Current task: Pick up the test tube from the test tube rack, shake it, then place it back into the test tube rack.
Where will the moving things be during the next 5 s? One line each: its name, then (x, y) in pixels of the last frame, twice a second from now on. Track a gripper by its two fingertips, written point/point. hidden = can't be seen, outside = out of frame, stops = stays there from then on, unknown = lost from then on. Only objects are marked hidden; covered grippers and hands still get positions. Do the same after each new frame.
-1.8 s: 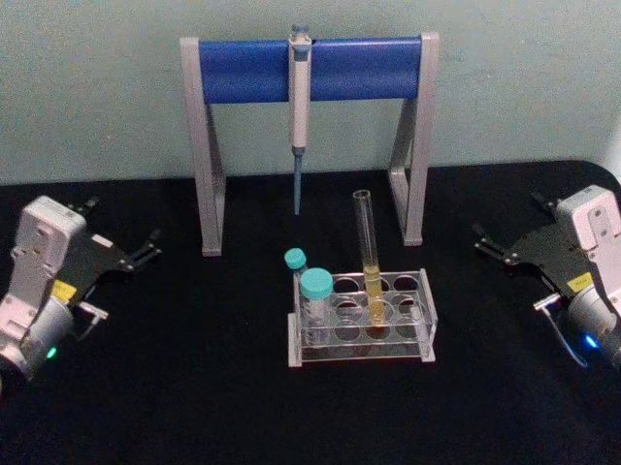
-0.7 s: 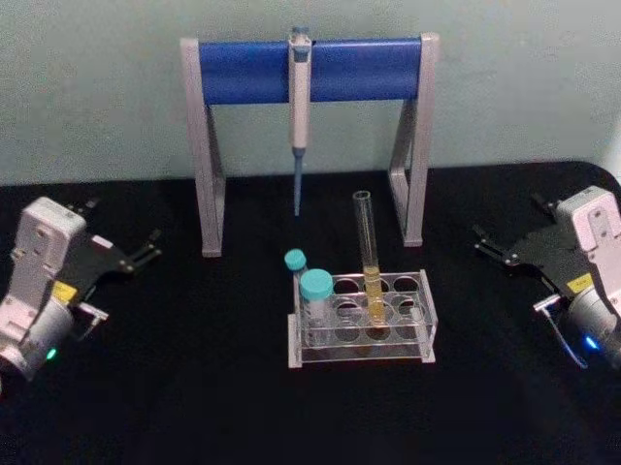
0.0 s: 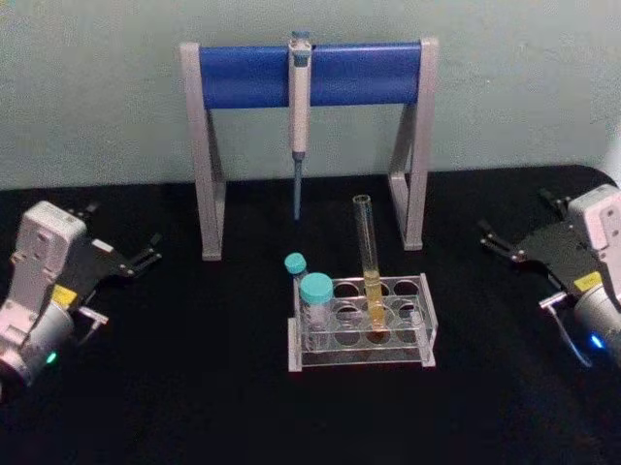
glass test tube with yellow liquid: (370, 261) (370, 261) (370, 261) (370, 261) (370, 261) (370, 261) (370, 261) (370, 261) (371, 261) (372, 261) (377, 250)
robot's right gripper: (472, 223)/(528, 193) (458, 206)/(513, 172) (392, 240)/(437, 193) (346, 241)/(387, 198) (334, 245)/(373, 206) (332, 248)/(372, 211) (334, 248)/(373, 212) (334, 247)/(373, 212) (341, 239)/(364, 219) (349, 234)/(359, 225) (352, 230)/(361, 221)

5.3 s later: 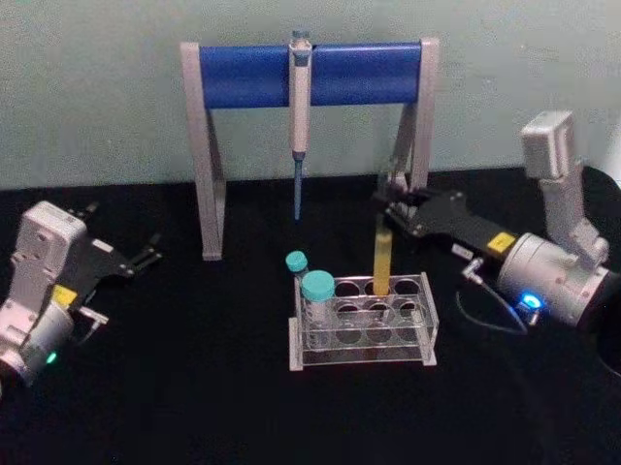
glass test tube with yellow liquid: (385, 226) (414, 163) (426, 141) (428, 150) (442, 179) (434, 149) (437, 153) (446, 170) (448, 177) (424, 159) (397, 175)
robot's right gripper: (365, 196)/(375, 188) (406, 122)/(418, 115) (413, 115)/(426, 108) (392, 127)/(403, 119) (412, 175)/(421, 163) (419, 126)/(432, 116) (387, 134)/(398, 125) (402, 177)/(410, 166) (431, 154)/(442, 144) (401, 127)/(413, 118) (378, 157)/(388, 147)

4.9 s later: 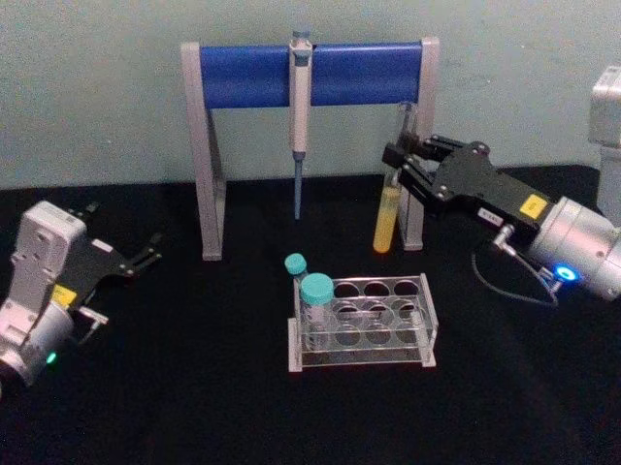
glass test tube with yellow liquid: (395, 176) (404, 168) (412, 160) (418, 155) (411, 162) (403, 177) (394, 199) (384, 220) (379, 234) (378, 247) (376, 255)
robot's right gripper: (377, 147)/(387, 137) (412, 181)/(421, 171) (420, 138)/(431, 129) (400, 134)/(410, 124) (393, 140)/(403, 130) (390, 147)/(400, 136) (380, 168)/(389, 158) (366, 196)/(375, 186) (361, 211)/(369, 200) (358, 221)/(366, 211) (354, 230)/(363, 220)

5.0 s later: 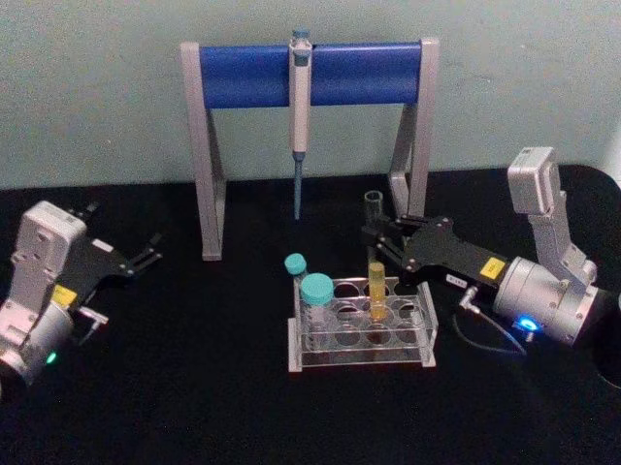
robot's right gripper: (354, 230)/(363, 220) (354, 236)/(363, 226) (356, 238)/(364, 229) (355, 240)/(364, 230) (355, 241)/(363, 232) (354, 241)/(363, 231) (354, 241)/(363, 231) (345, 249)/(368, 222) (340, 257)/(375, 216) (343, 244)/(380, 202) (409, 143)/(468, 115)

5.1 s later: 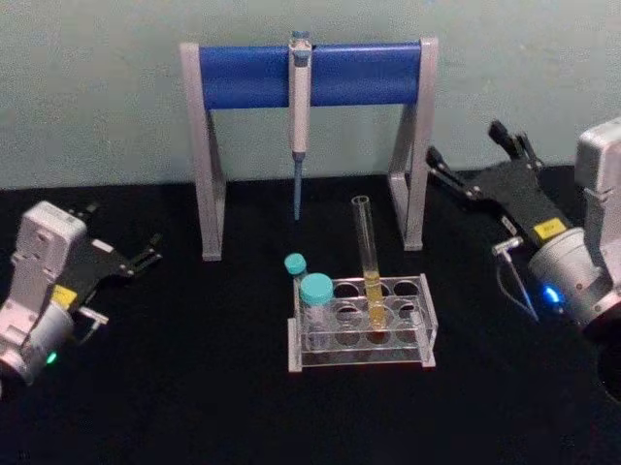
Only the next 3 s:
robot's right gripper: (419, 152)/(479, 127) (435, 232)/(492, 211) stops

